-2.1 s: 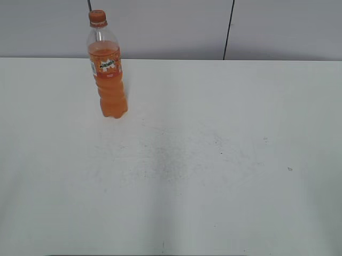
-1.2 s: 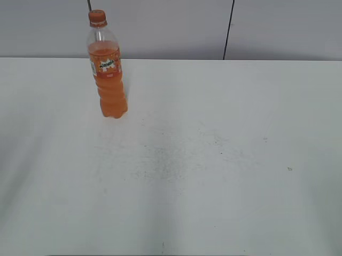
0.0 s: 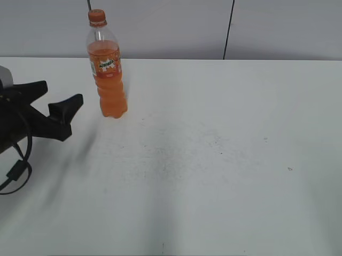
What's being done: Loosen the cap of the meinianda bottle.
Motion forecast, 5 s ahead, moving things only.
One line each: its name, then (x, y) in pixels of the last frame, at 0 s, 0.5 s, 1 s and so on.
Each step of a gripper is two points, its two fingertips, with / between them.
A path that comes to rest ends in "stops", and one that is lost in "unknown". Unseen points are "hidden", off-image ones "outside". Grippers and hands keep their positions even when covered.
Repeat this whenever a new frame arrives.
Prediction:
orange Mirinda soda bottle: (107, 69) (107, 69) (107, 69) (107, 69) (107, 69) (108, 70) (113, 72) (137, 84) (166, 102) (172, 108) (171, 109)
orange bottle cap: (97, 17) (97, 17) (97, 17) (97, 17) (97, 17) (98, 17) (105, 18) (134, 28) (169, 43) (175, 52) (173, 54)
robot's left gripper: (50, 88)/(75, 97) (68, 87)/(84, 102) (84, 73)/(93, 89) (94, 75)/(100, 89) (120, 79)/(124, 92) (124, 84)/(128, 95) (126, 86)/(129, 94) (147, 93)/(149, 103) (180, 117)/(182, 131) (183, 117)/(186, 131) (183, 123)/(186, 136)

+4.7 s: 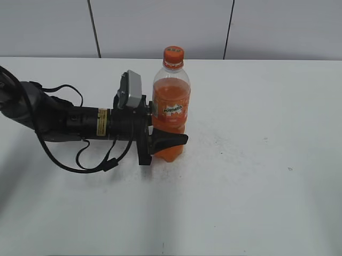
robot's right gripper: outside outside outside outside outside outside outside outside (242, 25)/(279, 35) (170, 37)/(207, 43) (155, 36)/(191, 40)

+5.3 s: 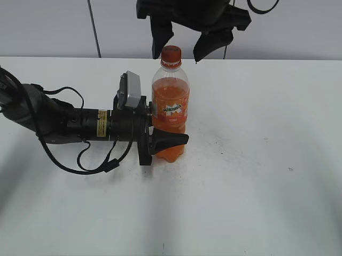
orange bottle cap: (171, 54) (172, 54) (172, 56) (171, 58) (172, 59) (175, 61) (174, 62) (174, 62) (178, 61) (181, 59) (185, 55)
robot's right gripper: (160, 53)/(195, 55) (165, 54)/(188, 55) (165, 55)/(182, 54) (168, 63)/(178, 55) (175, 68)/(174, 54) (182, 67)/(172, 52) (179, 68)/(168, 54) (182, 68)/(168, 55) (184, 66)/(168, 56) (191, 63)/(174, 55) (194, 59)/(176, 56)

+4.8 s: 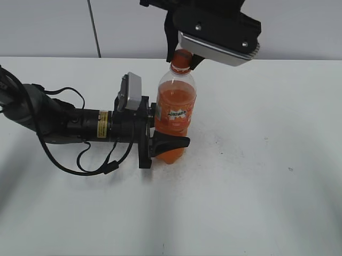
orange bottle cap: (182, 58) (188, 53) (185, 41) (188, 22) (222, 12) (269, 17) (315, 71) (326, 130) (324, 152) (322, 158) (322, 162)
robot's right gripper: (192, 61)/(174, 56) (196, 53)/(179, 52) (195, 42)/(176, 38) (197, 27)/(186, 11) (212, 17)/(220, 3) (268, 5)/(283, 1) (316, 78)/(331, 76) (324, 134)/(338, 134) (316, 157)/(330, 157) stops

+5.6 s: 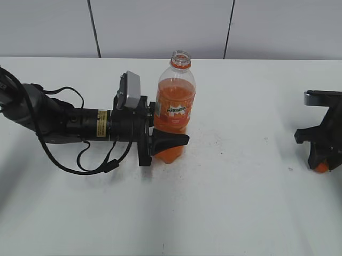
orange Mirinda soda bottle: (175, 109) (172, 109) (169, 108) stops
orange bottle cap: (321, 166) (316, 165) (311, 165) stops
robot's left gripper: (184, 124)/(186, 137) (184, 124)/(186, 137) (184, 123)/(187, 138) (182, 120)/(187, 140) (176, 105)/(179, 125) (176, 70)/(179, 93) outside/(169, 10) outside (3, 56)/(38, 60) outside outside
robot's right gripper: (317, 167)/(330, 167) (308, 167)/(337, 168) (307, 152)/(338, 154) (312, 136)/outside (316, 128)/outside (320, 116)/outside (328, 85)/outside (331, 62)/outside outside outside outside

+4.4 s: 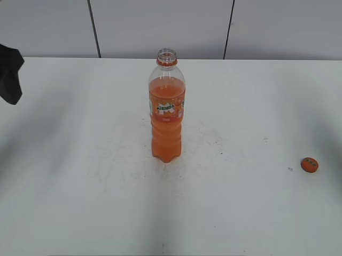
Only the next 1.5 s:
robot's left gripper: outside/(10, 92) outside outside outside

